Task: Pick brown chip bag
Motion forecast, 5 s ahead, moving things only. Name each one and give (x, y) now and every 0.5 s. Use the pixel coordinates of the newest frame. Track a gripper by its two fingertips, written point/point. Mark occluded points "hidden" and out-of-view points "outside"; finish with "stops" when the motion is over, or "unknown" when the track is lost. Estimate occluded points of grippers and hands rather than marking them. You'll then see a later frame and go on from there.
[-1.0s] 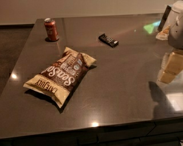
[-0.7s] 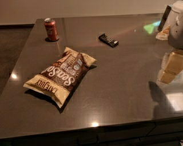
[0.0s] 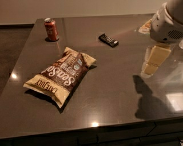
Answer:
brown chip bag: (62, 75) (62, 75) (62, 75) (62, 75) (62, 75) (62, 75) (62, 75) (62, 74) (61, 71) (64, 67) (66, 58)
robot gripper: (145, 77)/(139, 31) (129, 72)/(120, 30) (112, 67)/(101, 30) (99, 68)/(85, 33) (90, 70)/(72, 37) (85, 74)/(66, 44) (83, 75)/(64, 49) (80, 74)/(66, 55) (78, 71)/(72, 62) (80, 65)/(75, 59) (83, 57)/(79, 51)

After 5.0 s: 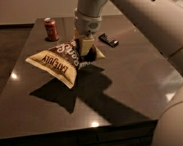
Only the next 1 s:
brown chip bag: (66, 58) (65, 45) (63, 33)
robot gripper: (83, 57)/(79, 51) (85, 45)/(81, 40) (86, 35)/(81, 30)

